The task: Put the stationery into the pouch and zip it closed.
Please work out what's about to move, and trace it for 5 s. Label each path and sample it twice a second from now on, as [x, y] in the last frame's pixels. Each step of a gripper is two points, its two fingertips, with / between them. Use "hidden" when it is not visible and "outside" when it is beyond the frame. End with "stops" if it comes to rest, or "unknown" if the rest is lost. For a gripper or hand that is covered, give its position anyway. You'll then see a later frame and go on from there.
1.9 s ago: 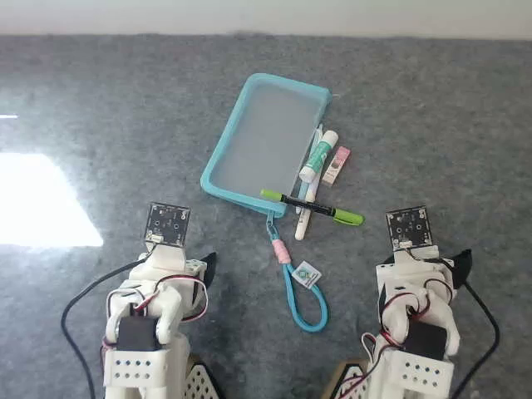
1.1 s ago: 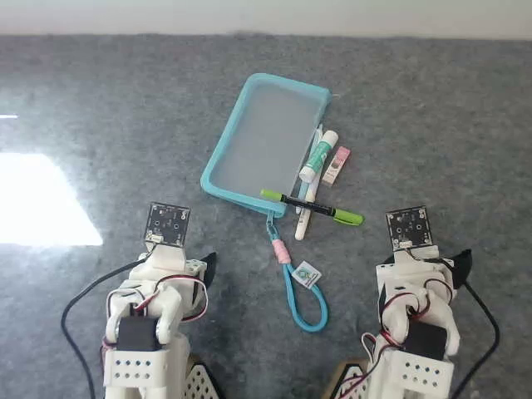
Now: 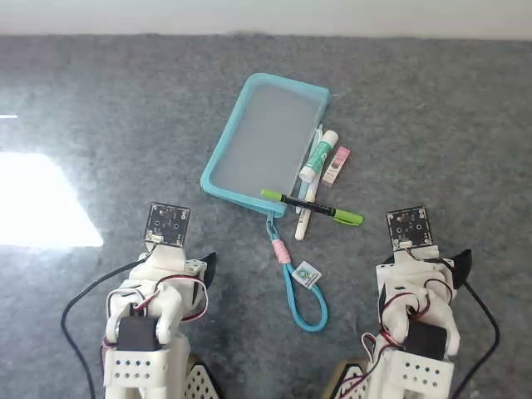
left gripper: [177, 246]/[215, 253] [178, 247]/[217, 253] [165, 232]/[198, 236] [164, 218]/[201, 223] [138, 212]/[167, 210] [131, 210]/[158, 206] [132, 212]/[159, 208] [132, 213]/[159, 209] [132, 213]/[159, 209] [132, 213]/[159, 209] [137, 213]/[166, 210]
right gripper: [402, 256]/[471, 249] [402, 257]/[470, 251] [400, 263]/[466, 256] [398, 262]/[463, 247] [375, 253]/[428, 228] [295, 237]/[331, 207] [273, 240]/[305, 211] [269, 244]/[297, 215] [271, 249]/[295, 226] [275, 247]/[288, 235] [272, 213]/[279, 206]

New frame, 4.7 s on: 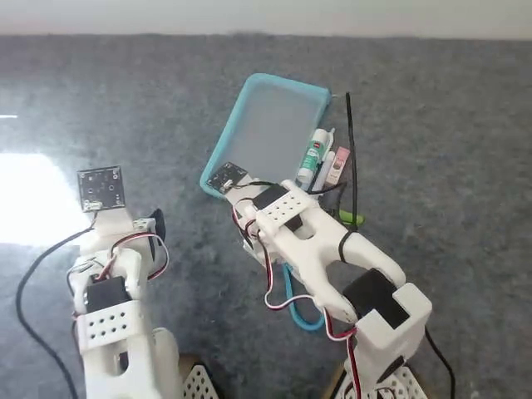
translucent blue zipper pouch: [266, 144] [259, 139] [258, 140] [278, 163] [299, 186] [303, 172] [295, 133] [307, 150] [294, 168] [286, 180] [320, 166]
green and black marker: [311, 209] [309, 212] [308, 215] hidden hidden hidden [306, 247] stops
left gripper: [132, 213]/[159, 209] [140, 213]/[170, 211] [145, 204]/[181, 203] [144, 153]/[190, 153] [142, 103]/[198, 102] [145, 118]/[201, 117] [150, 176]/[199, 174] [207, 200]/[250, 211] [234, 209]/[276, 226] [245, 208]/[288, 226] [224, 185]/[269, 196]
right gripper: [276, 245]/[284, 238] [269, 192]/[276, 185] [264, 155]/[270, 148] [270, 186]/[275, 178] [277, 217]/[280, 208] [304, 164]/[309, 156] [345, 55]/[355, 52] [370, 114]/[379, 112] [364, 149]/[372, 145] [355, 175]/[361, 168] [363, 190]/[368, 182]

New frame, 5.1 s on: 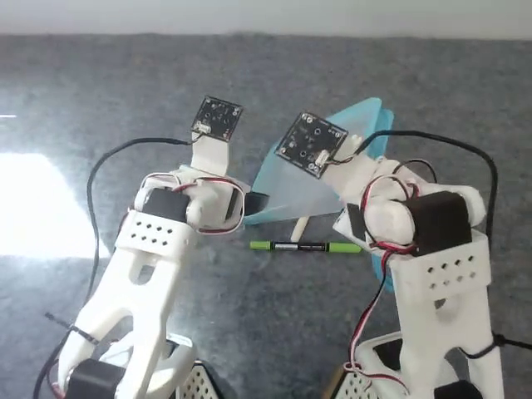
translucent blue zipper pouch: [320, 166] [291, 169] [275, 170] [270, 171] [253, 173] [243, 170] [244, 162] [246, 153] [243, 164] [240, 177] [255, 185]
left gripper: [224, 185]/[269, 196] [217, 192]/[267, 214] [216, 192]/[270, 226] [218, 183]/[274, 225] [184, 170]/[255, 189] [187, 164]/[258, 186] [179, 162]/[250, 181] [170, 160]/[242, 176] [166, 170]/[238, 183] [161, 182]/[233, 190] [148, 185]/[215, 185]
right gripper: [357, 199]/[362, 192] [295, 191]/[301, 183] [255, 186]/[260, 178] [244, 180]/[249, 172] [267, 130]/[274, 123] [252, 132]/[258, 125] [251, 157]/[256, 149] [250, 181]/[254, 173] [266, 204]/[271, 196] [288, 226]/[294, 219] [344, 244]/[350, 237]

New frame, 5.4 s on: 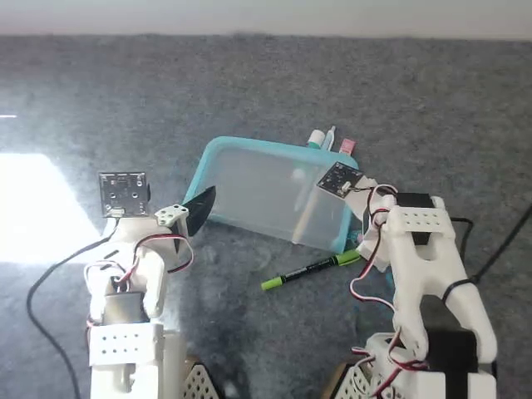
translucent blue zipper pouch: [272, 193] [272, 193] [273, 193] [274, 195] [267, 189] [245, 169] [222, 151] [207, 152] [202, 158] [204, 163] [207, 167]
left gripper: [148, 185]/[215, 185] [148, 186]/[215, 186] [149, 187]/[215, 187] [149, 187]/[215, 187] [148, 188]/[215, 188] [150, 191]/[221, 197] [157, 185]/[234, 201] [154, 166]/[232, 183] [142, 165]/[219, 176] [132, 167]/[212, 176] [123, 170]/[204, 176]
right gripper: [368, 246]/[374, 239] [371, 239]/[376, 231] [374, 234]/[377, 226] [375, 224]/[378, 216] [358, 204]/[361, 196] [305, 172]/[309, 164] [260, 150]/[264, 143] [231, 158]/[235, 151] [226, 175]/[230, 168] [234, 181]/[238, 173] [242, 186]/[246, 178]

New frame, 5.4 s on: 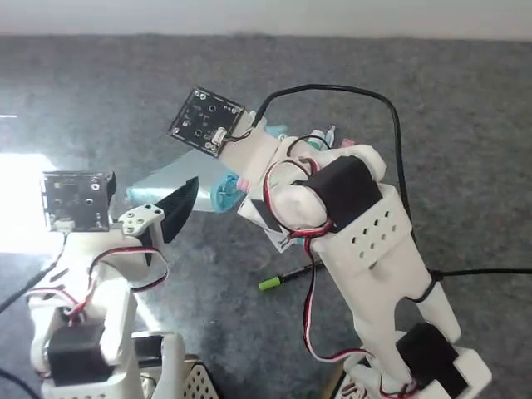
translucent blue zipper pouch: [209, 170] [207, 170] [218, 172] [214, 172] [209, 168] [202, 167] [195, 164] [200, 163] [193, 162] [182, 160] [172, 164]
left gripper: [114, 172]/[198, 176] [133, 177]/[216, 190] [122, 182]/[205, 190] [148, 183]/[228, 201] [154, 182]/[230, 204] [144, 178]/[220, 195] [125, 177]/[205, 182] [116, 176]/[198, 179] [124, 180]/[196, 181] [130, 181]/[172, 181] [135, 184]/[144, 186]
right gripper: [249, 190]/[253, 183] [243, 195]/[247, 188] [261, 176]/[265, 169] [249, 179]/[253, 171] [234, 178]/[239, 170] [229, 183]/[233, 175] [223, 187]/[227, 180] [229, 179]/[233, 171] [231, 180]/[236, 172] [235, 180]/[251, 162] [251, 178]/[287, 142]

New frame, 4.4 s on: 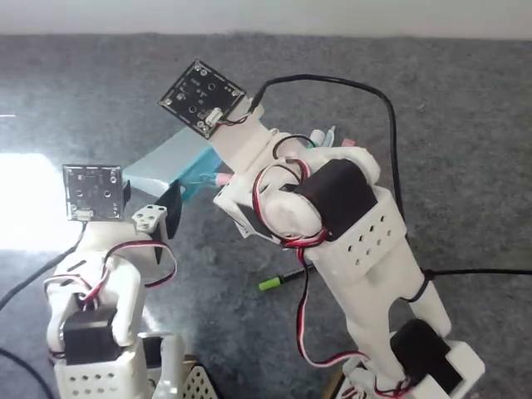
translucent blue zipper pouch: [185, 160] [173, 164] [170, 163] [188, 163] [199, 165] [199, 165] [199, 164] [195, 163] [190, 162] [183, 166] [184, 167]
left gripper: [129, 180]/[179, 180] [136, 184]/[145, 186] [133, 183]/[141, 185] [141, 167]/[149, 169] [144, 159]/[152, 160] [144, 157]/[152, 159] [144, 156]/[152, 158] [138, 157]/[147, 158] [133, 157]/[141, 159] [127, 162]/[136, 163] [128, 163]/[137, 165]
right gripper: [229, 183]/[241, 169] [255, 170]/[293, 136] [233, 209]/[264, 166] [227, 233]/[266, 177] [209, 237]/[254, 188] [202, 233]/[248, 187] [190, 224]/[226, 180] [184, 219]/[221, 176] [178, 215]/[216, 172] [173, 213]/[210, 169] [170, 211]/[209, 167]

